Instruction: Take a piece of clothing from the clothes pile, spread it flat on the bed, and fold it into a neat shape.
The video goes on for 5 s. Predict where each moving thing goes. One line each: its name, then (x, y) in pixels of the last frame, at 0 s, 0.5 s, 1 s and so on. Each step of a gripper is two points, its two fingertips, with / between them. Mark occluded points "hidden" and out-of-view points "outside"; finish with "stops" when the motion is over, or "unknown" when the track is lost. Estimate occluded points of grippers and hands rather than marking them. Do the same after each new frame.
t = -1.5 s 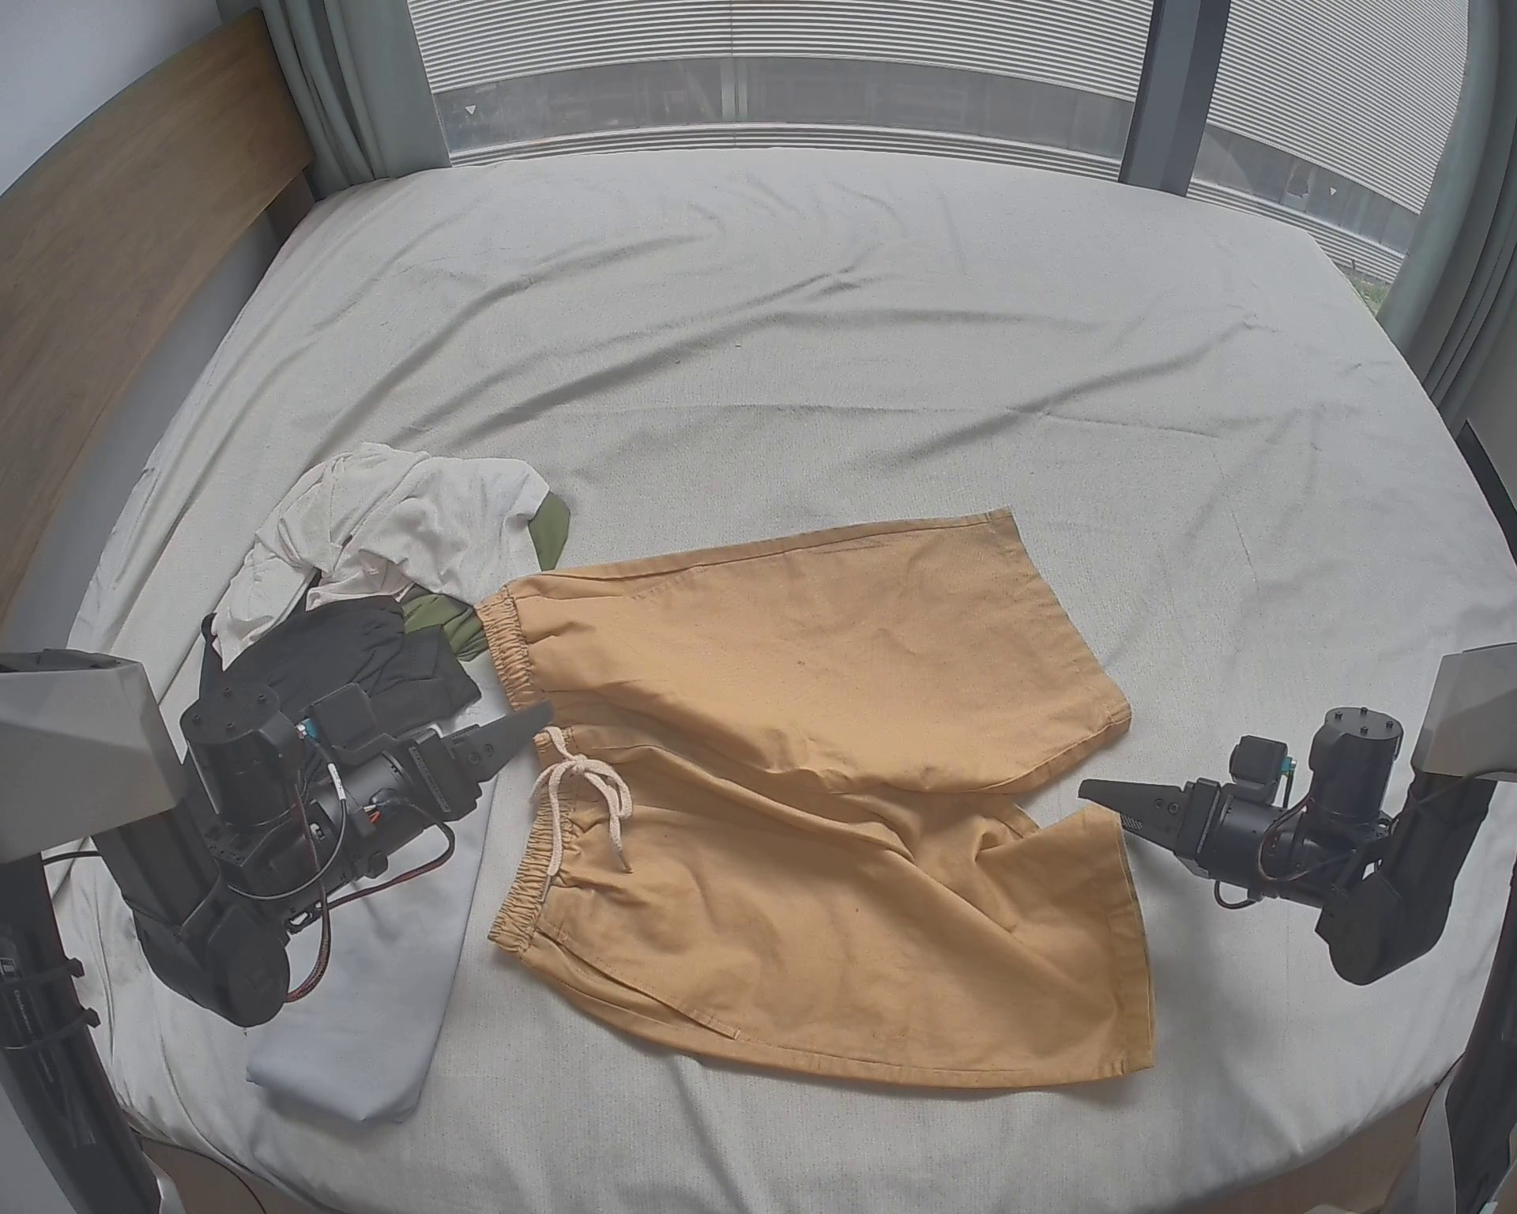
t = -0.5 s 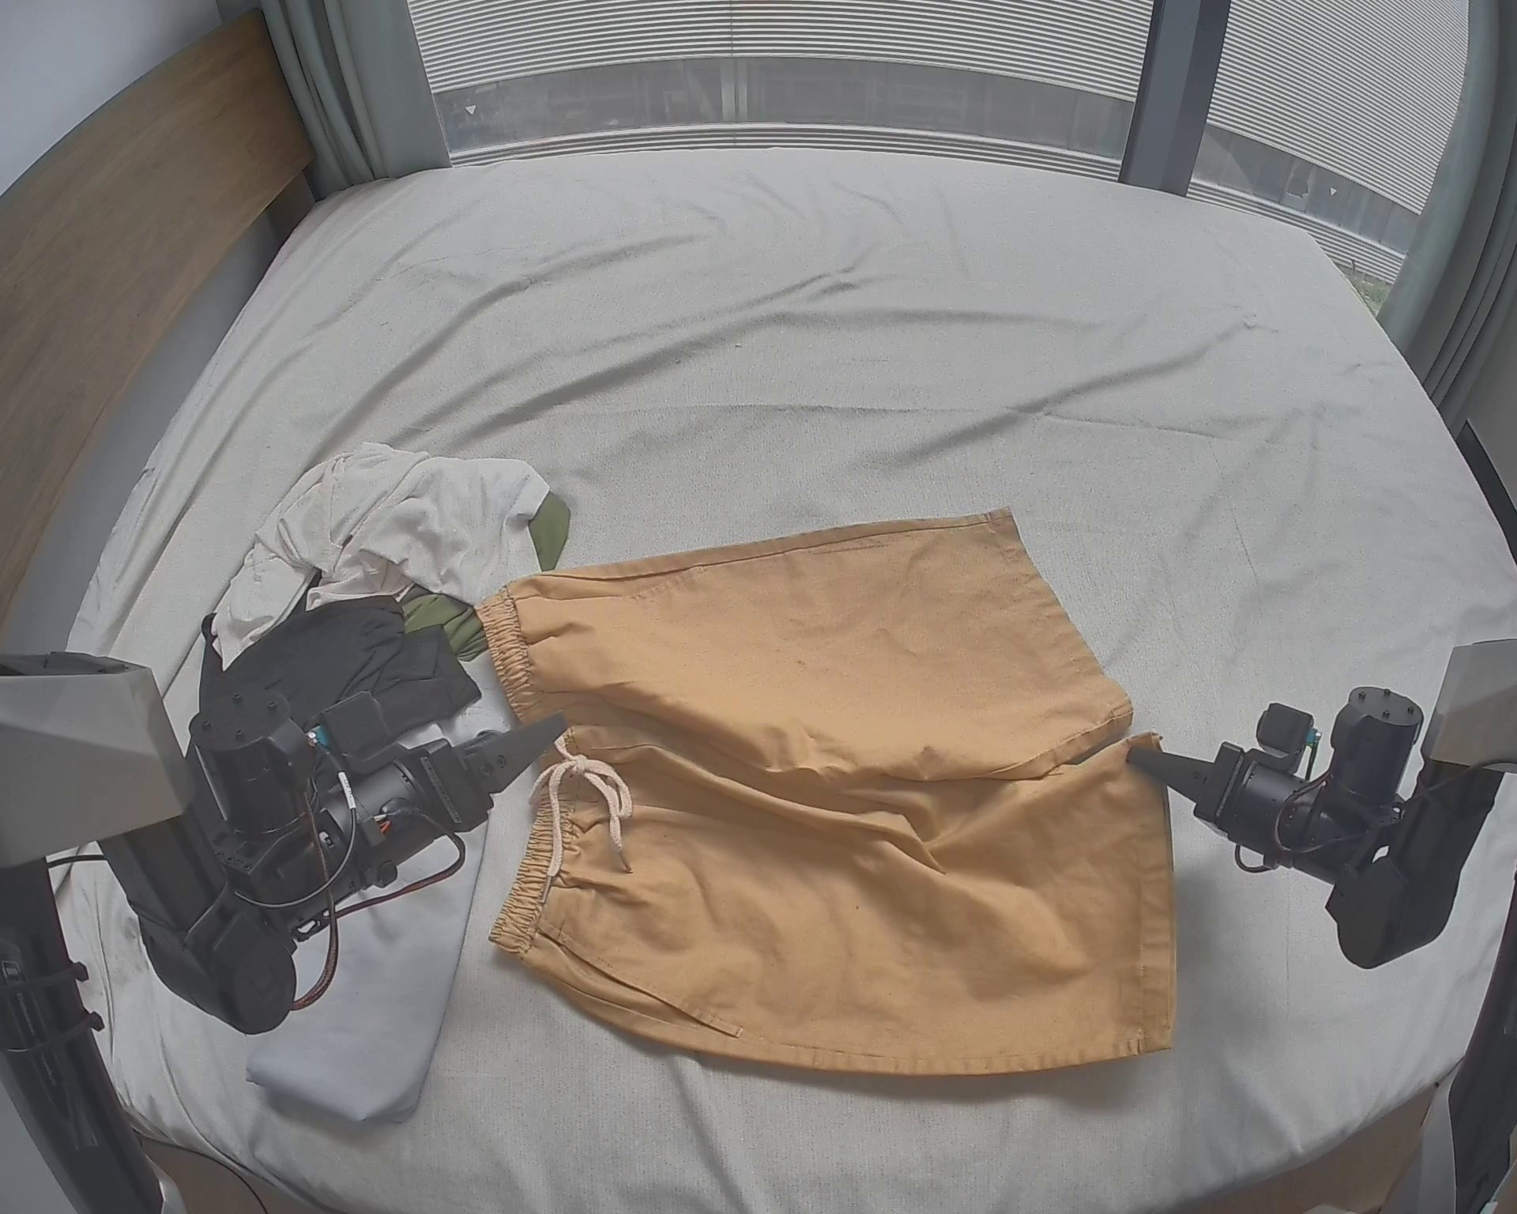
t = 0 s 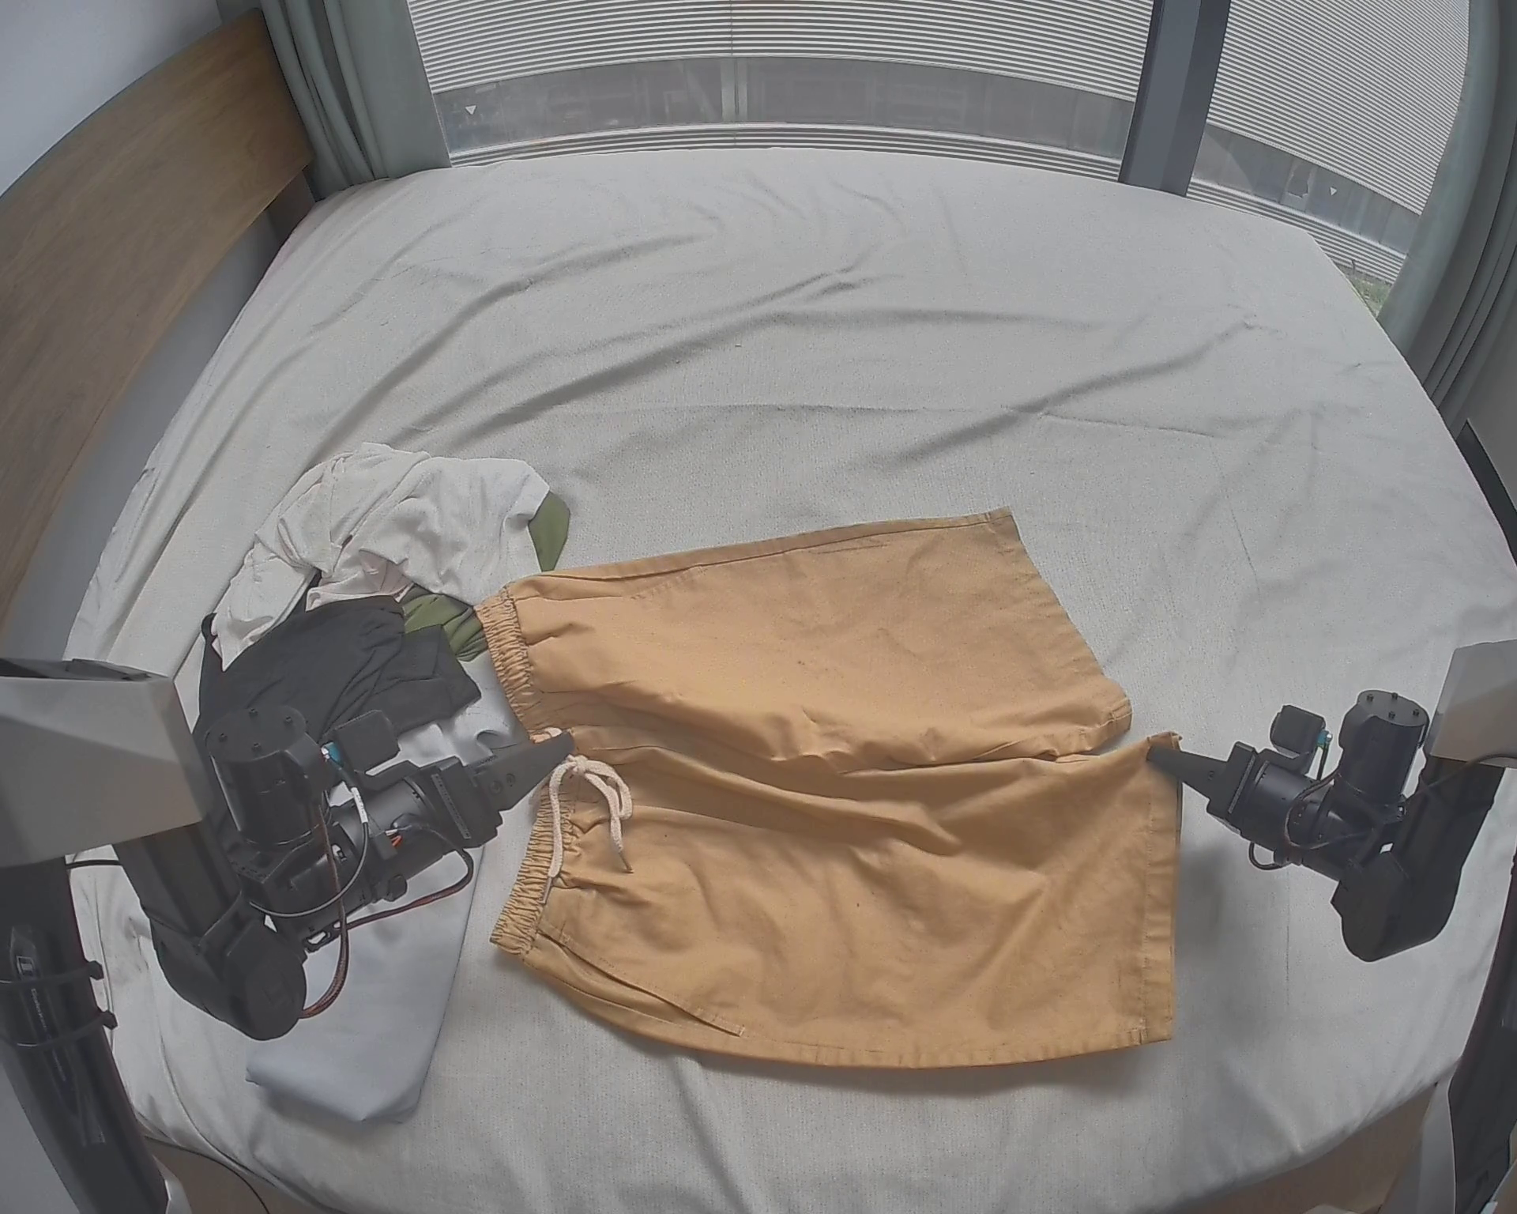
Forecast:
robot's left gripper: (497, 761)/(566, 741) (497, 774)/(566, 754) (493, 822)/(563, 801) (494, 924)/(568, 909) (495, 939)/(570, 923) (532, 930)/(537, 929) stops
robot's right gripper: (1154, 748)/(1156, 750) (1144, 744)/(1168, 758) (1173, 682)/(1209, 703) (1180, 666)/(1216, 686) (1184, 659)/(1220, 679) (1185, 672)/(1220, 691) (1154, 827)/(1200, 821) (1140, 973)/(1195, 963) (1111, 1037)/(1173, 1022) (1099, 1045)/(1164, 1027) (1128, 1039)/(1131, 1038)

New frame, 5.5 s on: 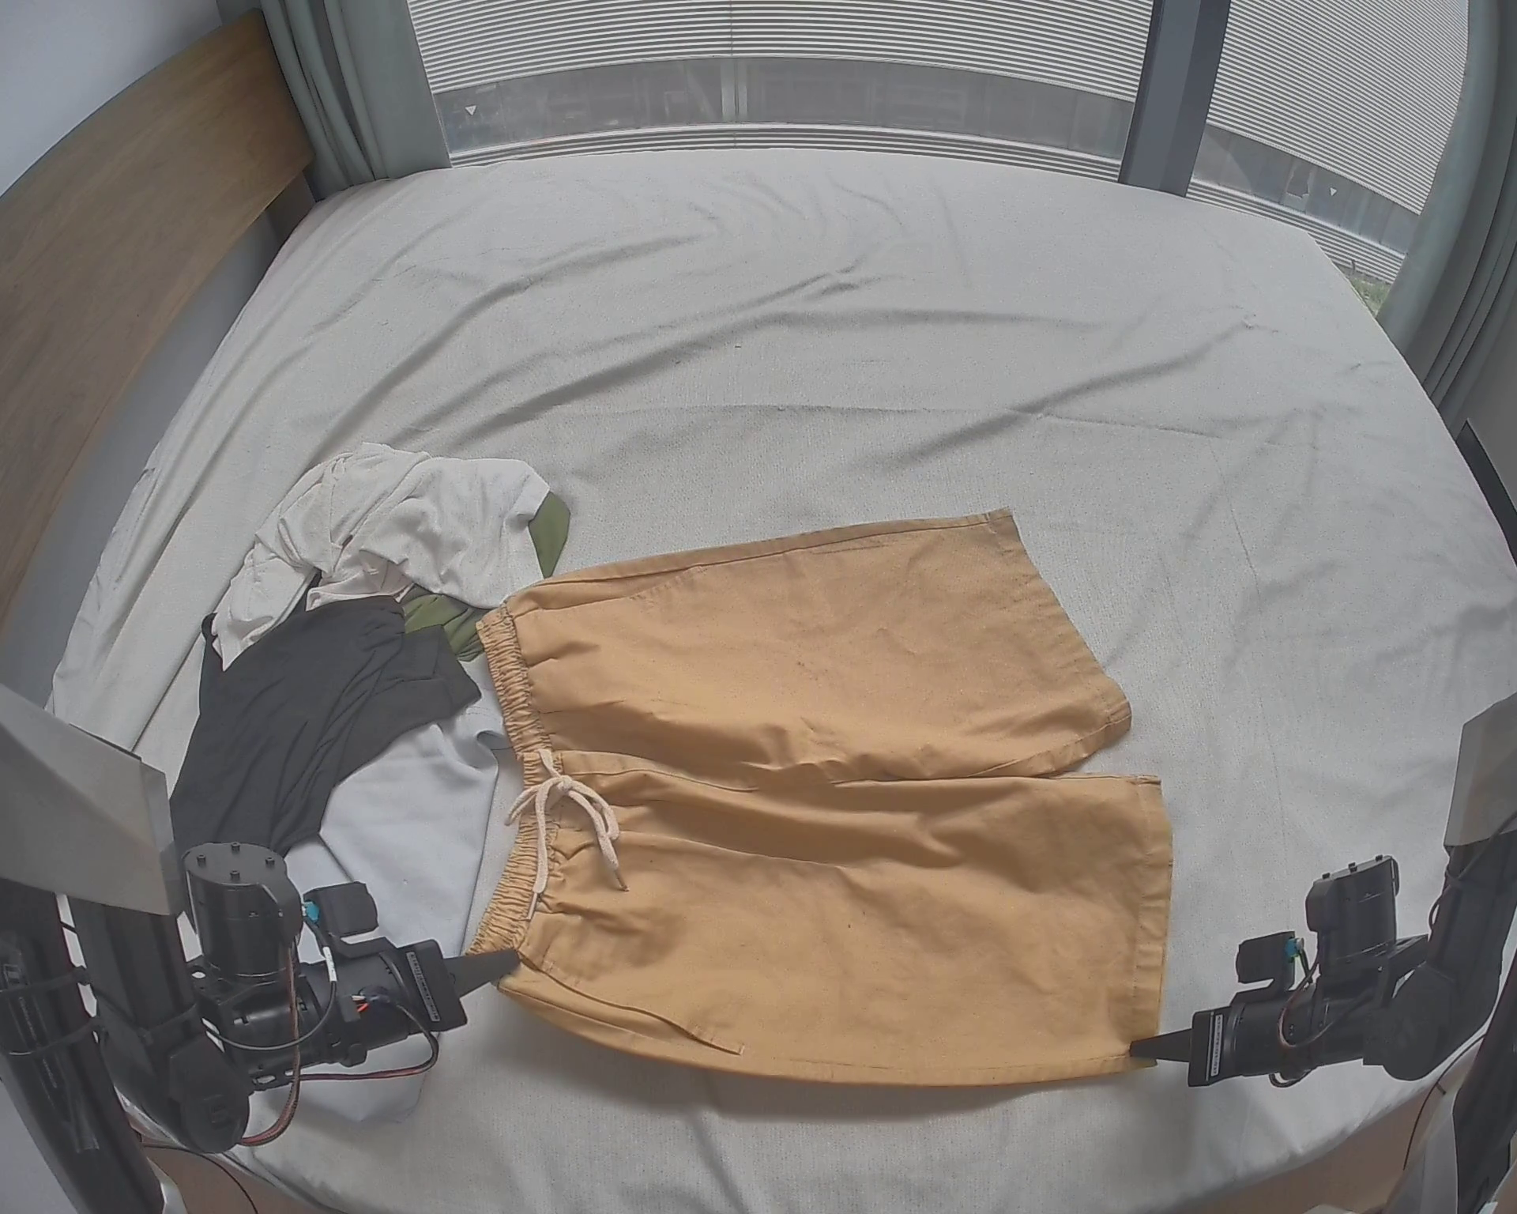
tan drawstring shorts: (832, 809) (826, 823) (825, 848) (821, 874) (814, 882) (807, 869) (802, 841) (808, 799) (817, 764) (814, 754) (811, 744)
robot's left gripper: (503, 963)/(509, 961) (491, 1008)/(497, 1008) (484, 1060)/(491, 1060) (471, 1107)/(478, 1109) (468, 1107)/(475, 1109) (468, 1022)/(474, 1023) (453, 964)/(459, 964) (455, 929)/(461, 928) (448, 886)/(454, 884) (443, 845)/(449, 842) (438, 806)/(443, 802)
robot's right gripper: (1135, 1043)/(1139, 1042) (1130, 1056)/(1134, 1055) (1144, 1091)/(1147, 1090) (1151, 1115)/(1155, 1114) (1159, 1115)/(1162, 1113) (1159, 1028)/(1163, 1026) (1166, 904)/(1169, 903) (1172, 802)/(1175, 803) (1172, 671)/(1175, 672) (1158, 598)/(1162, 599) (1140, 545)/(1144, 547)

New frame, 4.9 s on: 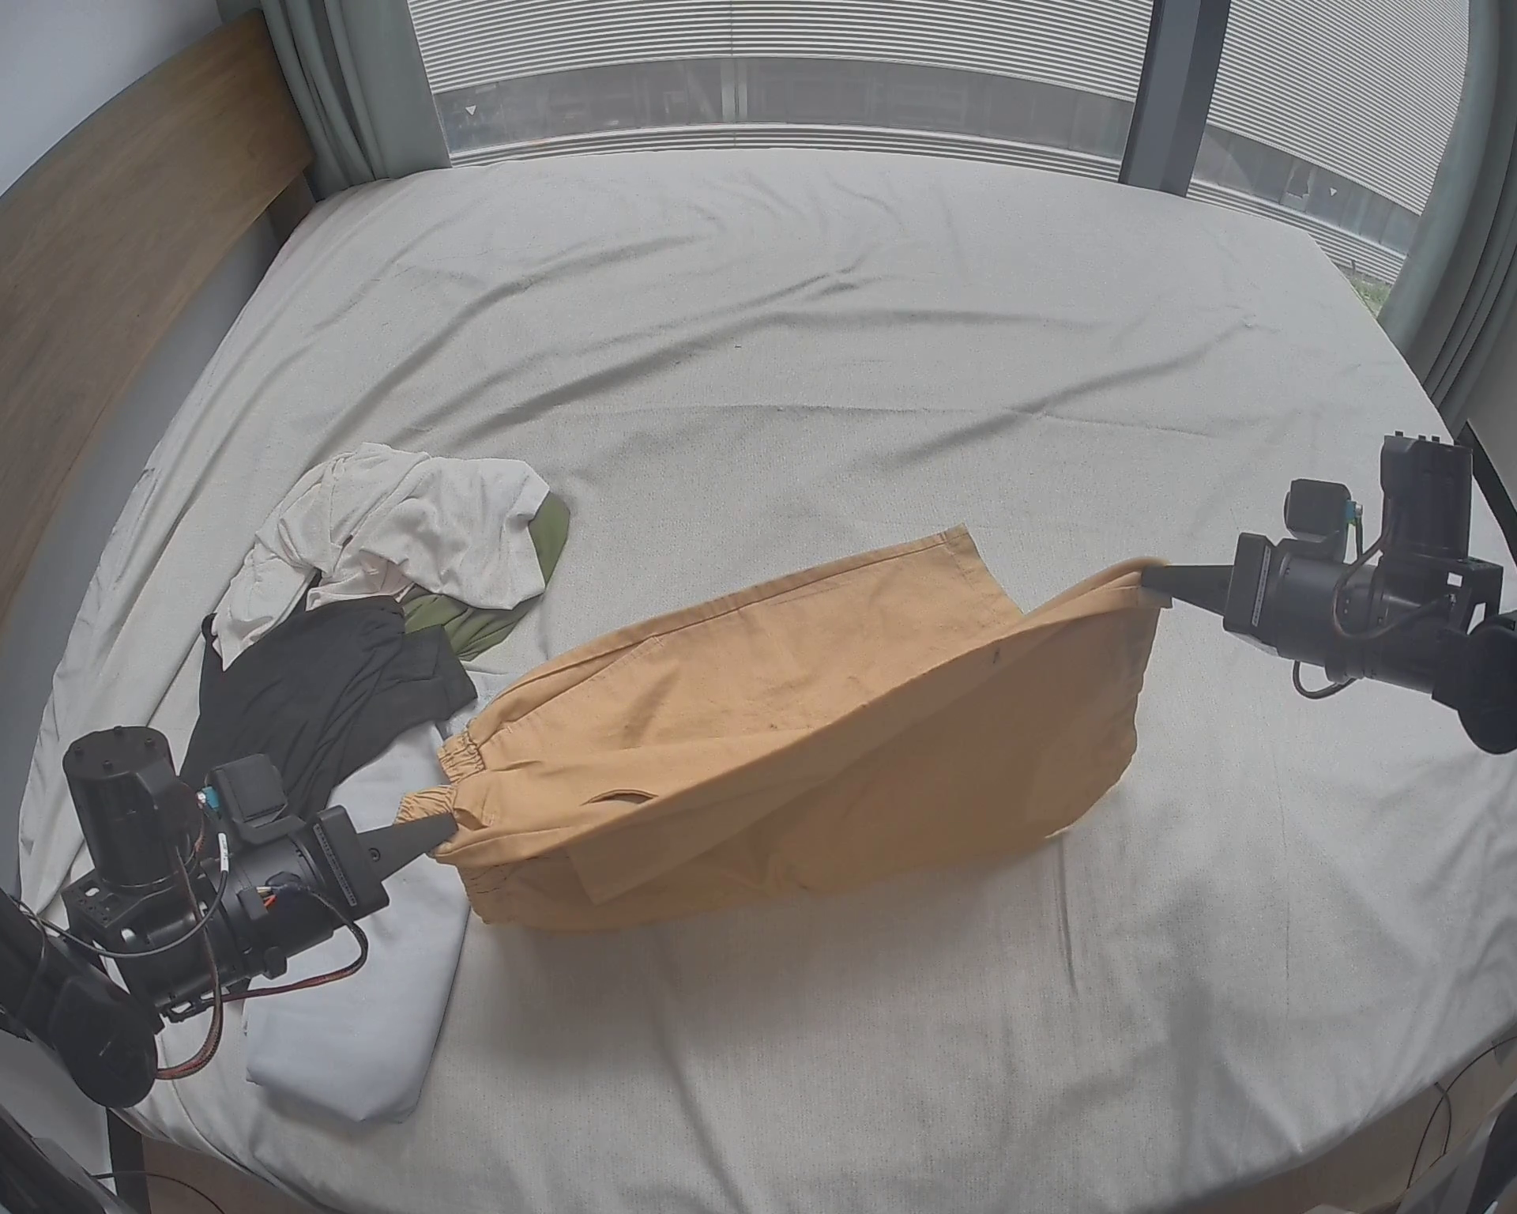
tan drawstring shorts: (811, 747) (810, 737) (803, 735) (790, 733) (786, 734) stops
robot's left gripper: (441, 819)/(447, 815) (438, 788)/(443, 784) (434, 780)/(439, 775) (433, 776)/(438, 771) (432, 769)/(437, 764) (430, 769)/(449, 748) (386, 758)/(445, 689) (437, 765)/(472, 725) (421, 754)/(437, 736) (436, 771)/(480, 778) (444, 788)/(489, 792)
robot's right gripper: (1145, 560)/(1149, 561) (1112, 528)/(1115, 529) (1087, 521)/(1091, 522) (1054, 518)/(1057, 519) (1037, 514)/(1040, 516) (1032, 509)/(1038, 511) (997, 478)/(1070, 511) (1049, 517)/(1119, 557) (1127, 577)/(1178, 603) (1100, 726)/(1153, 748) (1072, 766)/(1126, 795)

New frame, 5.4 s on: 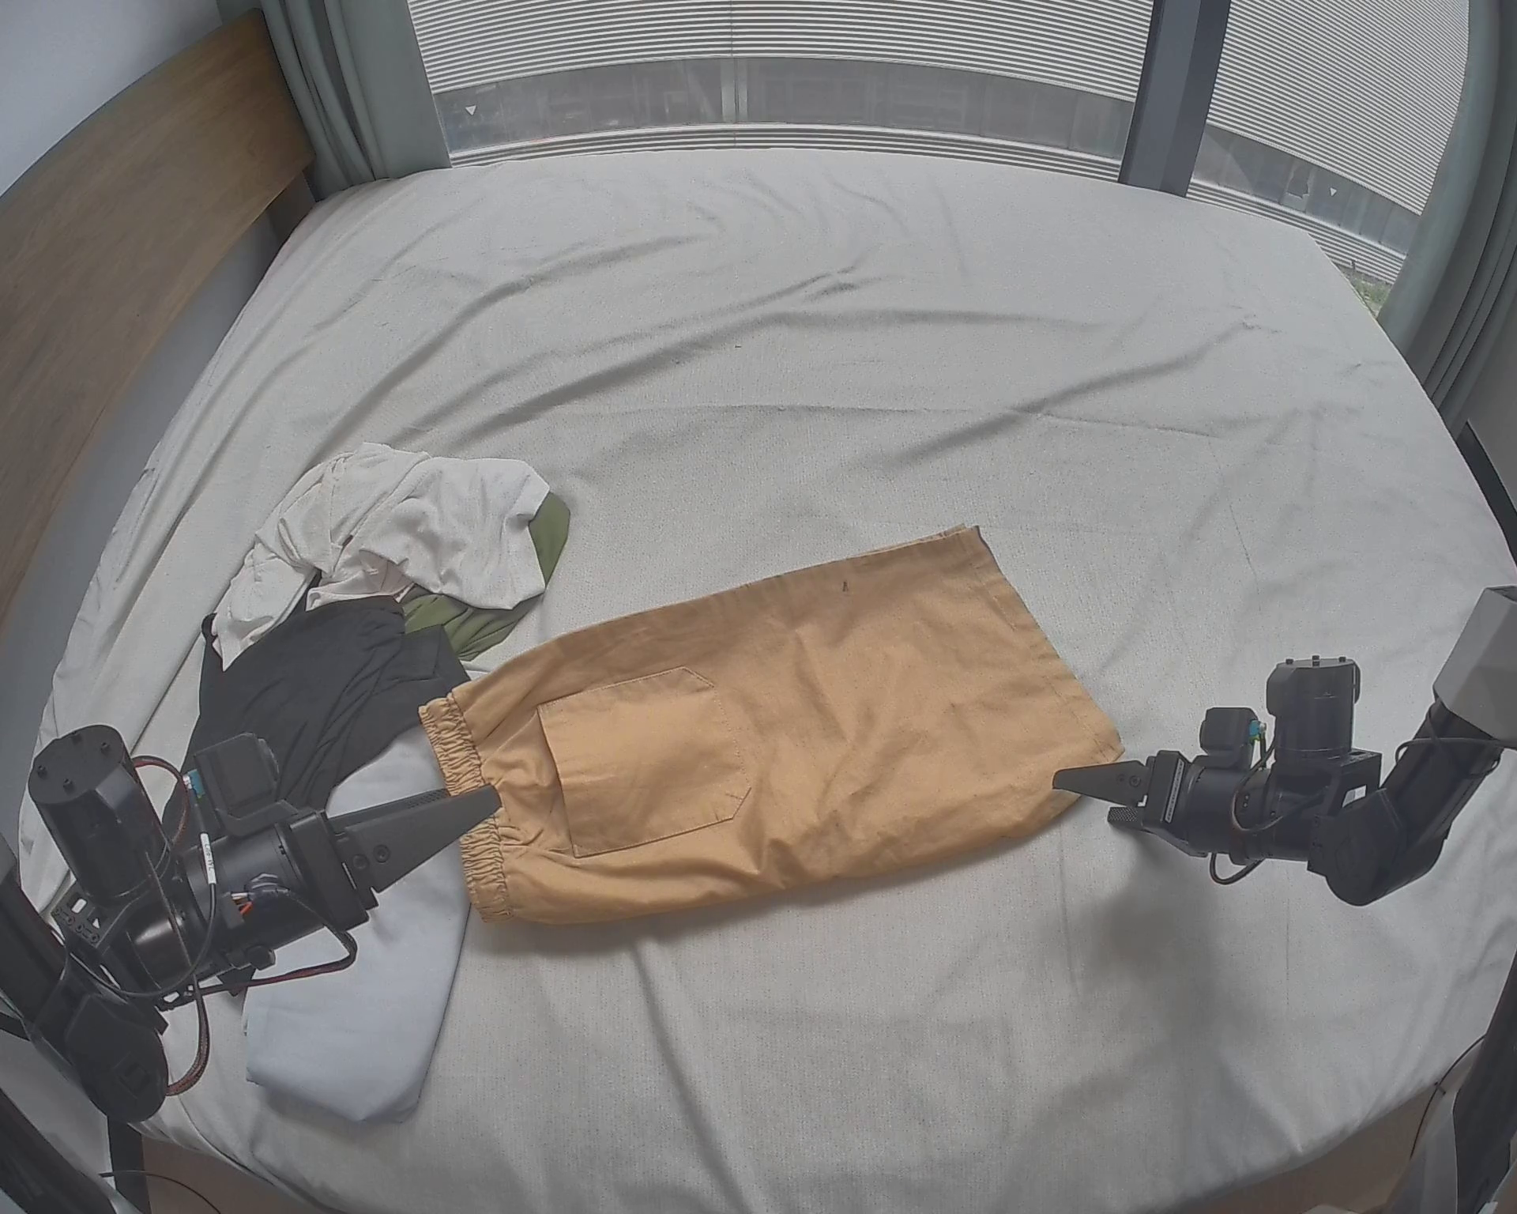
tan drawstring shorts: (780, 740) (780, 740) (780, 740) (780, 740) (780, 742) (787, 752) (811, 761) (849, 771) (879, 790) (903, 804) (903, 804)
robot's left gripper: (444, 794)/(489, 797) (444, 794)/(489, 797) (445, 794)/(490, 798) (448, 795)/(493, 800) (450, 797)/(495, 801) (453, 803)/(499, 808) (468, 820)/(515, 826) (497, 859)/(551, 865) (530, 920)/(598, 934) (543, 947)/(614, 959) (543, 958)/(617, 970)
robot's right gripper: (1056, 777)/(1111, 808) (1033, 734)/(1084, 768) (995, 721)/(1042, 756) (976, 719)/(1020, 754) (993, 752)/(996, 754) (1000, 813)/(1004, 815) (1045, 824)/(1050, 825) (1096, 830)/(1100, 832) (1125, 862)/(1129, 863) (1151, 883)/(1155, 884) (1124, 859)/(1185, 877)

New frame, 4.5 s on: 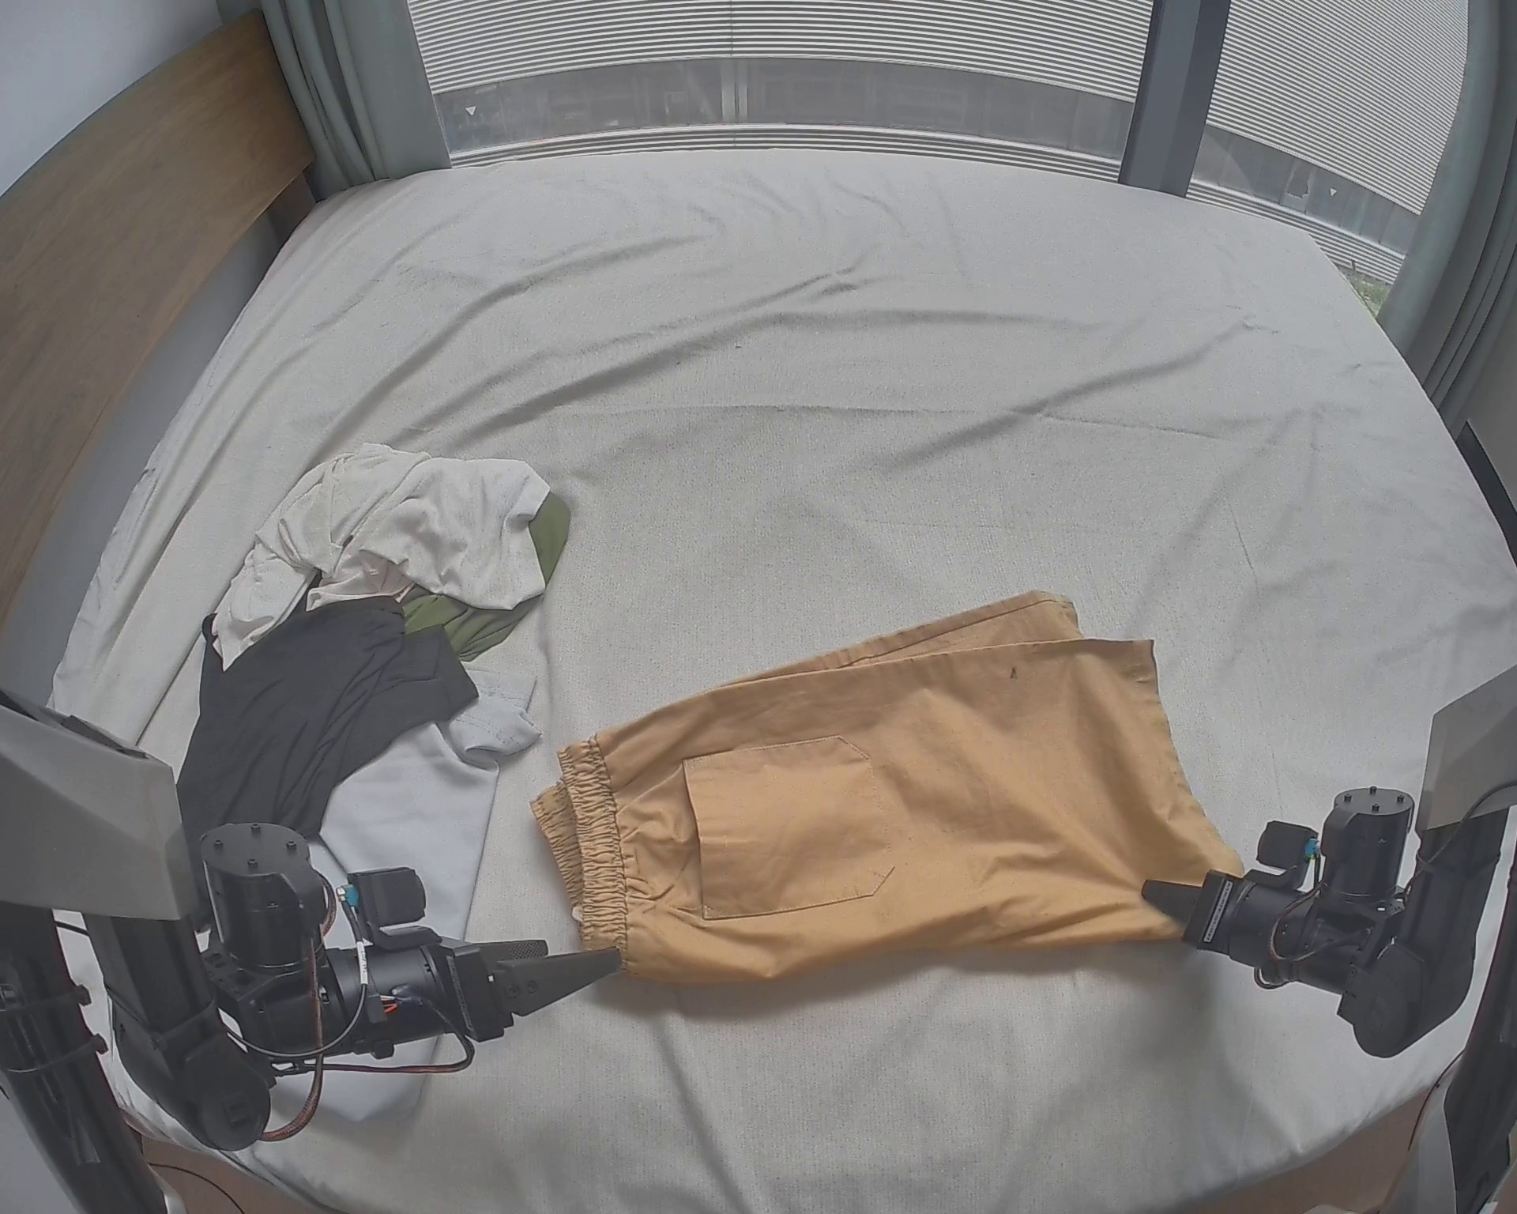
robot's left gripper: (543, 947)/(614, 959) (543, 958)/(617, 970) (540, 920)/(617, 927) (537, 843)/(612, 844) (535, 743)/(610, 737) (560, 743)/(616, 737) (572, 751)/(577, 750) (554, 767)/(560, 766) (541, 788)/(546, 787) (502, 797)/(576, 785) (509, 892)/(585, 878)
robot's right gripper: (1151, 883)/(1155, 884) (1124, 859)/(1185, 877) (1262, 702)/(1314, 741) (1222, 582)/(1269, 613) (1197, 581)/(1241, 606) stops

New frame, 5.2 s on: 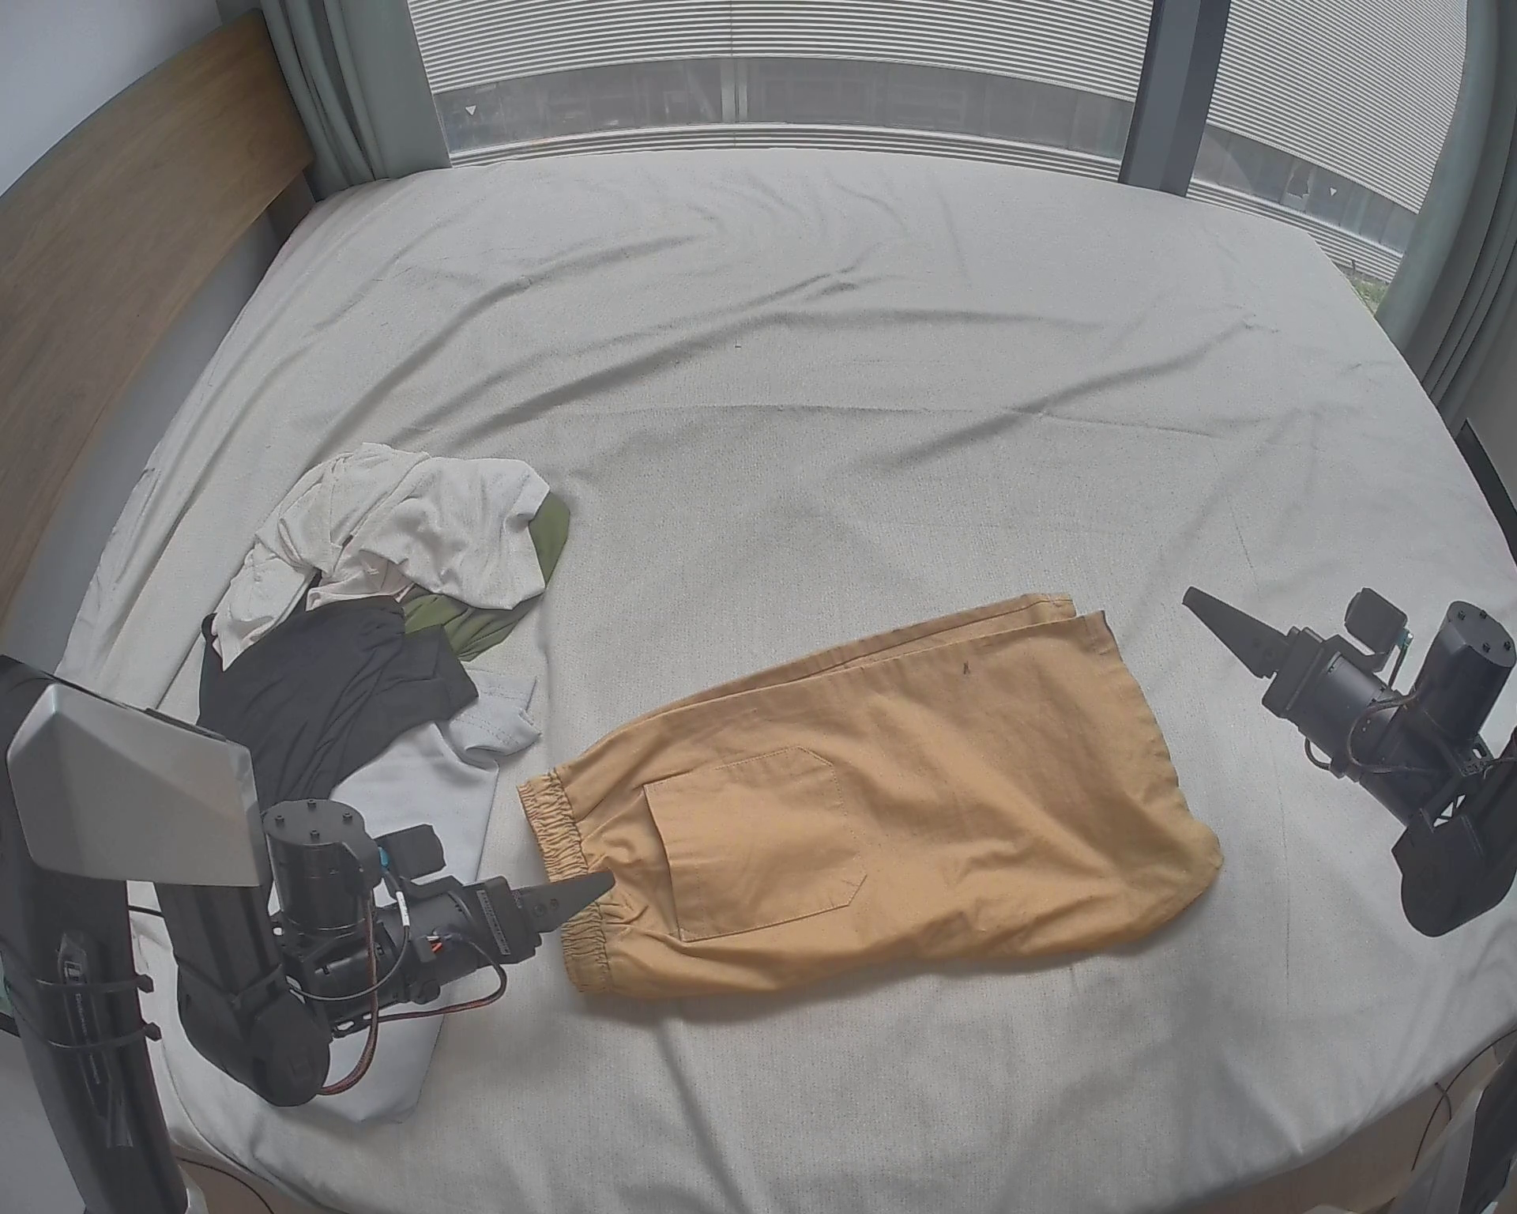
tan drawstring shorts: (879, 811) (879, 811) (880, 811) (879, 814) (860, 832) (814, 863) (758, 877) (713, 872) (724, 868) (754, 864) (800, 856)
robot's left gripper: (534, 891)/(611, 878) (565, 887)/(642, 874) (595, 871)/(669, 855) (633, 853)/(649, 848) (603, 908)/(615, 904) (546, 930)/(557, 926) (463, 928)/(473, 922) (421, 906)/(429, 900) (485, 886)/(494, 882) (556, 831)/(566, 828) (677, 779)/(687, 776)

